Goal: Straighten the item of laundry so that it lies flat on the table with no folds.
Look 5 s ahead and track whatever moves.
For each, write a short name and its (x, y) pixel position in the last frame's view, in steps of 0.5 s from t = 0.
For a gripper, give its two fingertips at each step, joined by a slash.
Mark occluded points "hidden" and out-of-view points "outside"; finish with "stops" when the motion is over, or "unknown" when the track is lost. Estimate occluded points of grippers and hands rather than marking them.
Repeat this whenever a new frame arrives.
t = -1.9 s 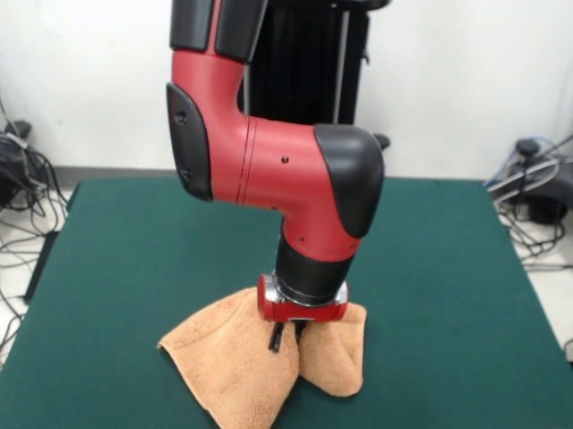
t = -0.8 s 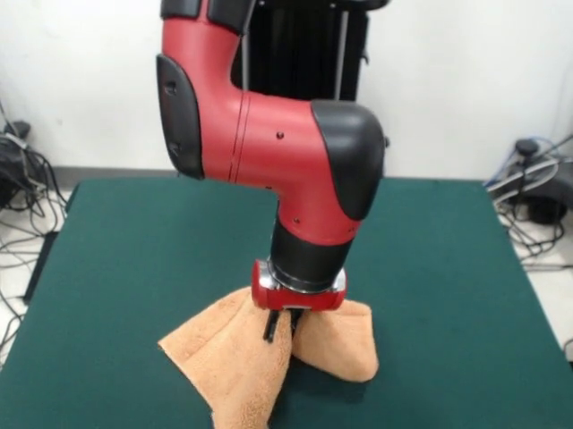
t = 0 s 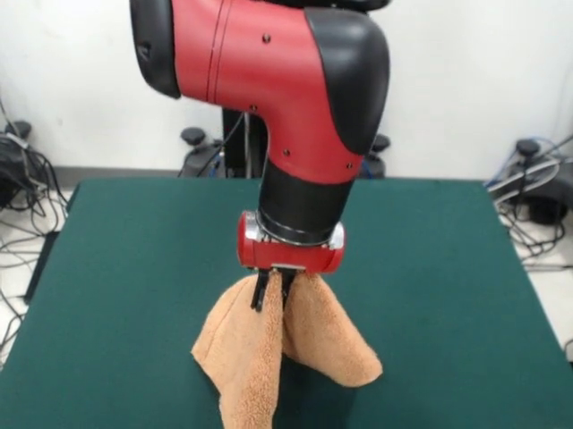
orange towel: (278, 342) (278, 324) (274, 316) (275, 292) (281, 247) (283, 225) (277, 224) (277, 224) (277, 224) (279, 235) (284, 282)
gripper: (271, 310)/(270, 310) (270, 283)/(269, 283) (264, 278)/(263, 278) (266, 258)/(265, 258) (273, 203)/(272, 203) (272, 187)/(271, 187) (267, 186)/(266, 186) (267, 186)/(267, 186) (268, 186)/(267, 186) (279, 186)/(257, 184) (284, 185)/(252, 183)

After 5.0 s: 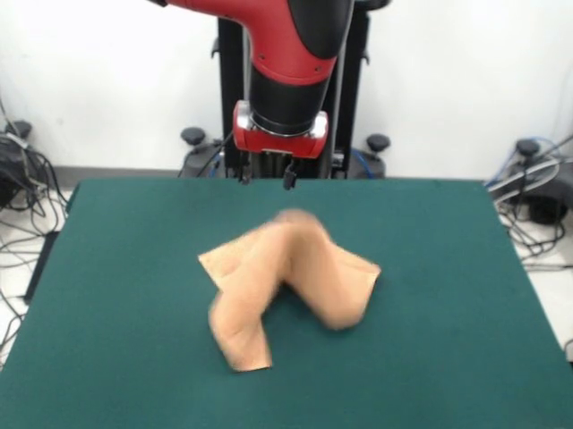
gripper: (284, 185)/(252, 183) (284, 186)/(252, 183) (280, 207)/(249, 204) (284, 252)/(253, 250) (282, 269)/(252, 268) (274, 290)/(243, 289) (271, 308)/(239, 307) (267, 319)/(235, 319) (259, 355)/(226, 353) (259, 363)/(227, 363) (261, 354)/(230, 354)

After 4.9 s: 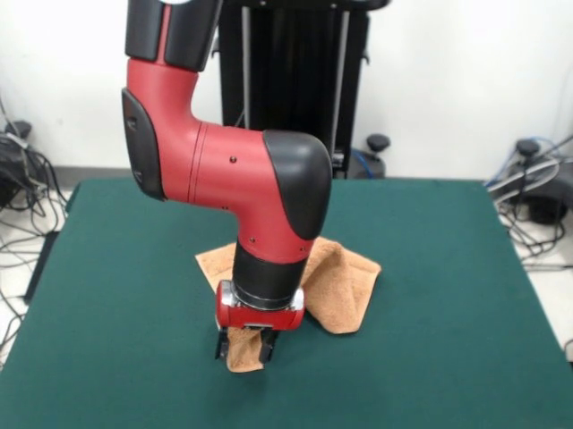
gripper: (261, 359)/(229, 359) (261, 350)/(231, 350) (261, 349)/(231, 349) (261, 349)/(231, 349) (261, 349)/(231, 349) (259, 349)/(233, 349) (246, 348)/(246, 348) (246, 348)/(246, 348) (251, 351)/(237, 351) (244, 377)/(212, 376) (237, 388)/(204, 387)

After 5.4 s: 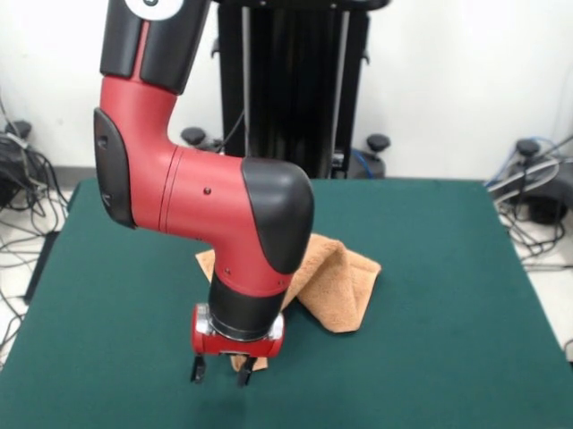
gripper: (237, 383)/(205, 382) (239, 367)/(208, 367) (252, 352)/(221, 352) (269, 353)/(238, 353) (254, 373)/(222, 373) (244, 386)/(213, 386) (248, 365)/(217, 365) (248, 363)/(216, 362) (248, 368)/(216, 368) (251, 372)/(220, 372) (249, 380)/(218, 380)

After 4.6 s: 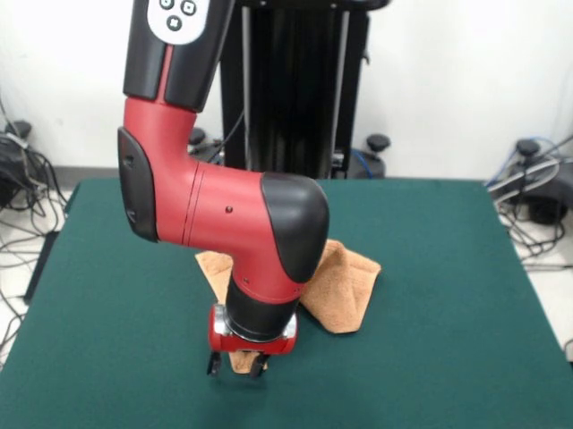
gripper: (250, 376)/(220, 376) (249, 379)/(218, 379) (254, 344)/(224, 344) (254, 330)/(225, 330) (255, 334)/(226, 334) (255, 334)/(226, 334) (241, 334)/(241, 334) (241, 334)/(241, 334) (239, 338)/(239, 338) (229, 356)/(229, 356) (226, 361)/(226, 361)

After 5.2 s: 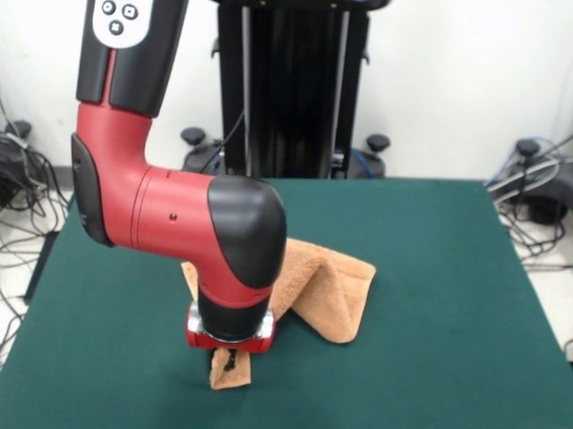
orange towel: (271, 297) (266, 306) (260, 315) (255, 321) (253, 323) stops
gripper: (223, 368)/(223, 368) (217, 380)/(217, 380) (210, 392)/(210, 392) (200, 401)/(200, 401) (196, 403)/(196, 403) (196, 403)/(196, 403) (196, 405)/(196, 405) (204, 406)/(173, 405) (203, 406)/(169, 405) (211, 366)/(176, 365) (208, 332)/(171, 330)

